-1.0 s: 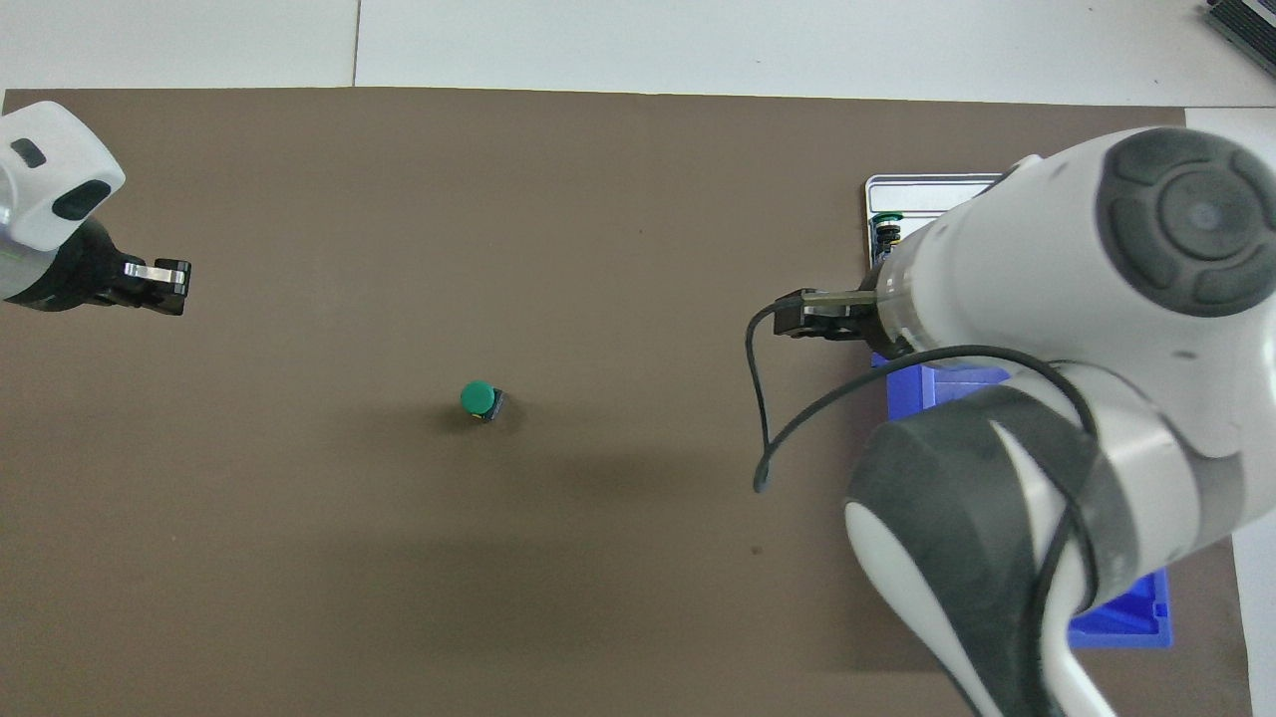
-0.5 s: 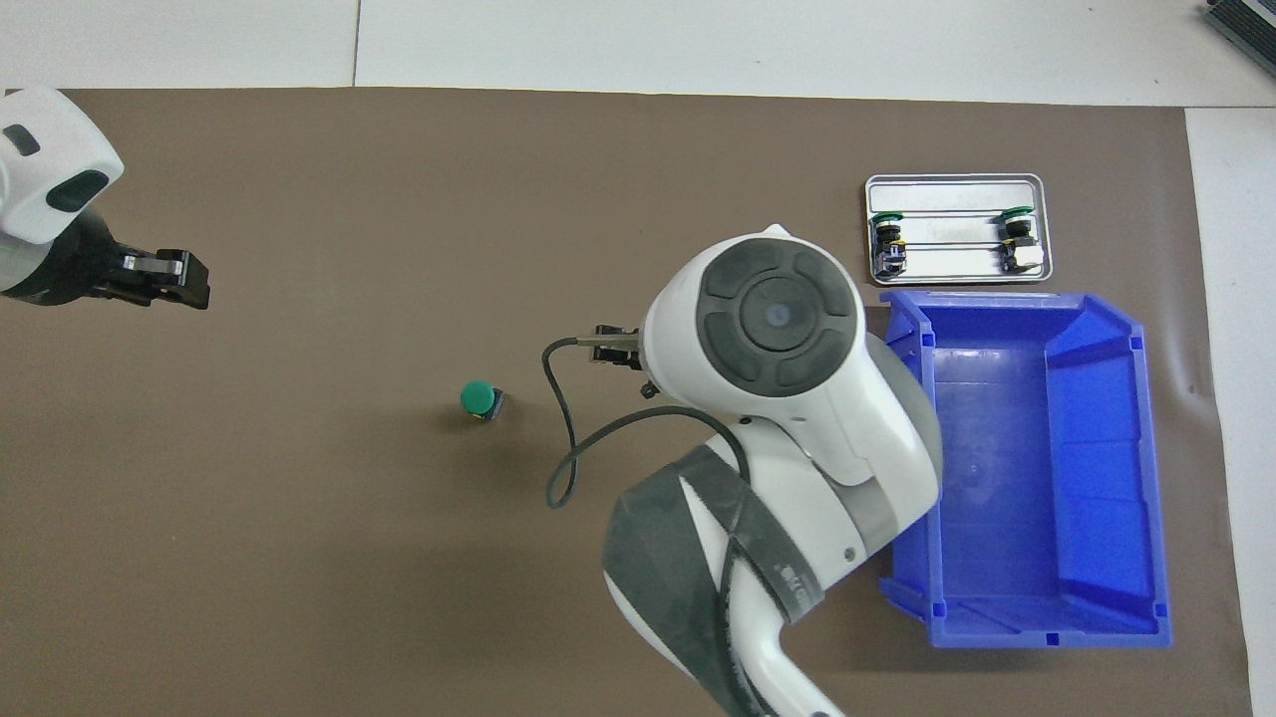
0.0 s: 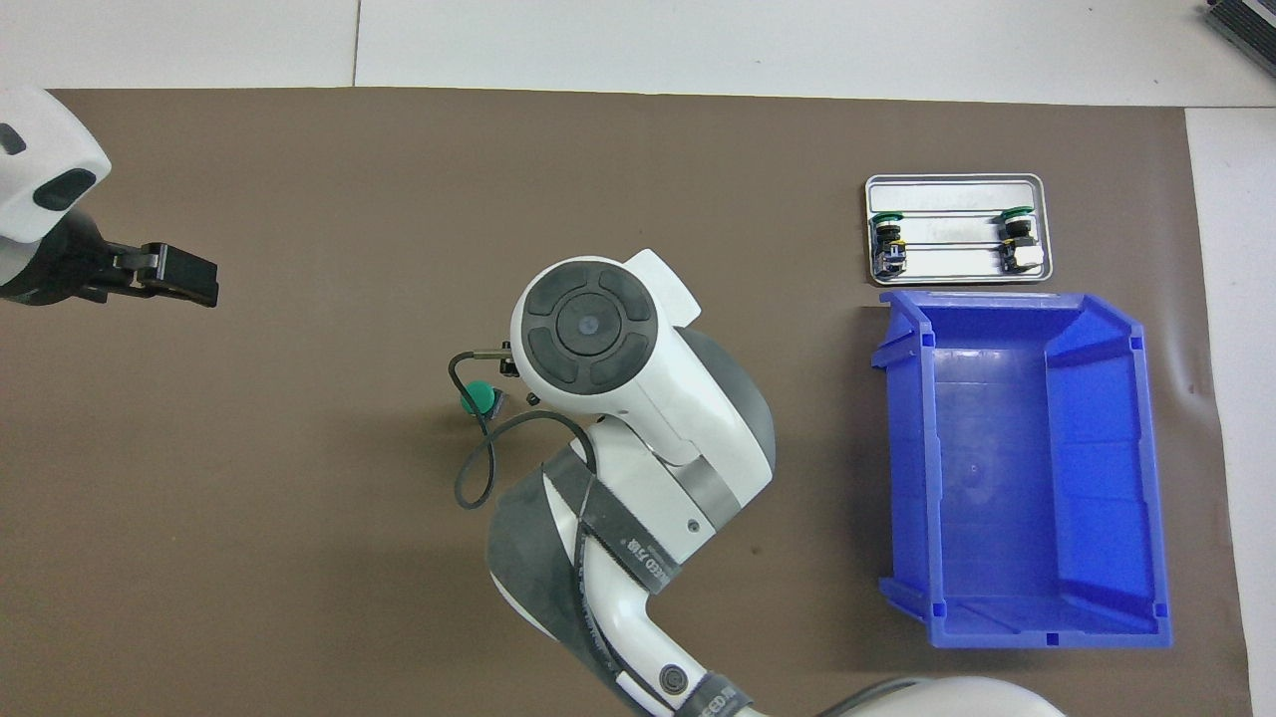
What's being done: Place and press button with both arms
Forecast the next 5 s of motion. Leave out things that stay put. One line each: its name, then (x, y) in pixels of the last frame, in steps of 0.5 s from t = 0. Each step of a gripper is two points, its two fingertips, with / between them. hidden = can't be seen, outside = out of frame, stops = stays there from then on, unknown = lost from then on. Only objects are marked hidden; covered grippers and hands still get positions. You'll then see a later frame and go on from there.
green push button: (481, 400) hidden hidden hidden hidden hidden hidden hidden hidden hidden (1027, 334)
robot's left gripper: (205, 293)/(101, 290) (199, 307)/(96, 306) (210, 326)/(108, 324) (171, 303)/(63, 303) (146, 309)/(34, 311) stops
robot's right gripper: (627, 373)/(550, 367) (547, 393)/(476, 383) (517, 394)/(454, 387) (512, 390)/(454, 386) (512, 398)/(463, 395) (503, 386)/(476, 383) (552, 354)/(523, 352) (718, 323)/(686, 321) (917, 328)/(881, 326) (1048, 333)/(1014, 341) (1031, 329)/(1002, 339)

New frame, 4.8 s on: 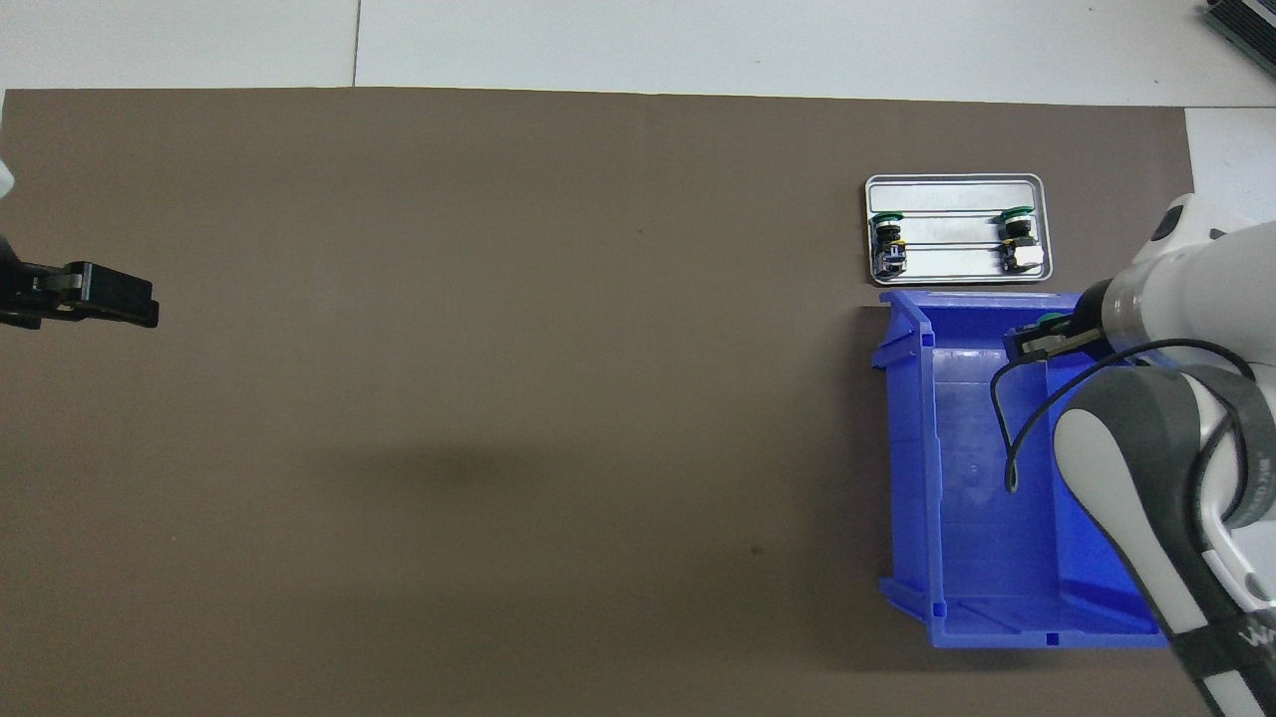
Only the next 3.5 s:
green push button: (1045, 329) (1005, 341) (979, 349) hidden hidden (985, 358) stops
robot's right gripper: (1052, 331)/(1021, 341) (1004, 330)/(977, 340) (992, 349)/(966, 358) (1016, 342)/(958, 360) (1057, 321)/(979, 325) (1154, 304)/(1056, 298) (1205, 315)/(1099, 304) (1182, 325)/(1078, 315)

